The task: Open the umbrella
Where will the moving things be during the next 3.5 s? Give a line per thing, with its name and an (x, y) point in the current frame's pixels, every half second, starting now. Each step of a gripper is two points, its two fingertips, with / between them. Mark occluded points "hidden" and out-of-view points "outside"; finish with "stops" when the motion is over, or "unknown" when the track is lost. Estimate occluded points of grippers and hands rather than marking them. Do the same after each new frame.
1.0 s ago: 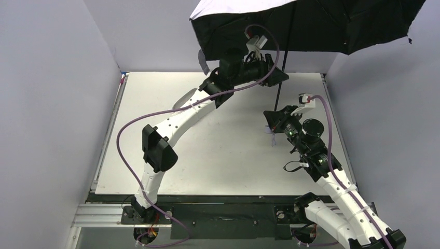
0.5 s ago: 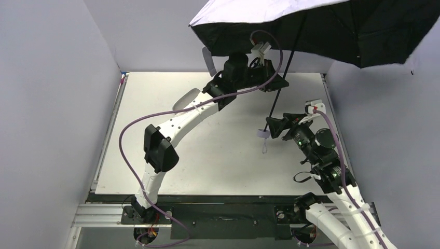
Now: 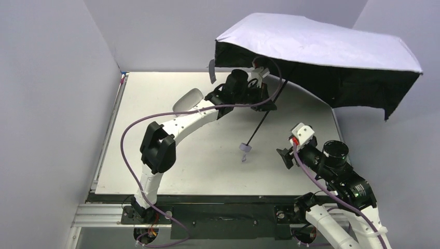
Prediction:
lavender umbrella with black lining: (313, 65) (270, 65) (269, 74) (260, 83) (251, 95) (244, 104) stops
robot's left gripper: (276, 107)/(276, 107) (253, 108)/(253, 108) (250, 118)/(250, 118) (249, 122)/(249, 122) (238, 128)/(240, 129) (211, 126)/(223, 138) (178, 135)/(188, 152) (152, 132)/(167, 145)
robot's right gripper: (276, 148)/(288, 136) (280, 164)/(284, 157) (281, 164)/(283, 160) (280, 160)/(281, 158) (278, 157)/(279, 157) (276, 158)/(276, 158) (271, 162)/(276, 150) (277, 155)/(289, 141)

